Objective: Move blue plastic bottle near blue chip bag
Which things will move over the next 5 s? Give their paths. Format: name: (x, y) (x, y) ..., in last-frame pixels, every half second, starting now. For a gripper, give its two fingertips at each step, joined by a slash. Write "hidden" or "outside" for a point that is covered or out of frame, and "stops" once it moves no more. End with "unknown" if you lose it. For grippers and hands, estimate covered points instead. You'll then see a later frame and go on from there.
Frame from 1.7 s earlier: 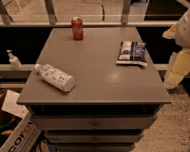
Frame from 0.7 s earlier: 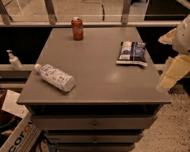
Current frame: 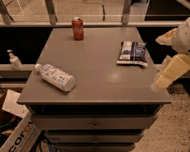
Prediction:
robot gripper: (153, 89)/(156, 40) (137, 93)/(144, 49) (124, 94)/(133, 54) (113, 94)/(124, 56) (107, 96)/(119, 59) (87, 103)/(104, 67) (73, 103)/(94, 67) (65, 102)/(88, 65) (61, 102)/(83, 63) (57, 101)/(77, 63) (53, 99)/(73, 66)

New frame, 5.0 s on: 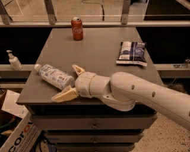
blue plastic bottle: (56, 77) (55, 77) (54, 77) (56, 71) (58, 64) (75, 62) (95, 60) (107, 58) (107, 59) (109, 59) (115, 57)
robot gripper: (53, 99)/(73, 66) (52, 98)/(68, 70) (51, 96)/(63, 74) (53, 89)/(67, 68) (55, 82)/(71, 62) (69, 79)/(86, 61) (87, 75)/(105, 60) (99, 72)/(118, 59) (99, 72)/(117, 60) (101, 71)/(118, 61) (108, 68)/(125, 59)

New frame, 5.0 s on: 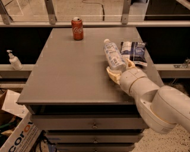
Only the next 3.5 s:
blue plastic bottle: (115, 57) (118, 57) (119, 58) (119, 59) (117, 59) (115, 61) stops
robot gripper: (108, 68)/(125, 59) (111, 68)/(128, 59) (113, 68)/(129, 59) (112, 69)/(128, 60) (109, 70)/(127, 60) (103, 76)/(136, 57) (102, 78)/(141, 56) (101, 80)/(141, 58)

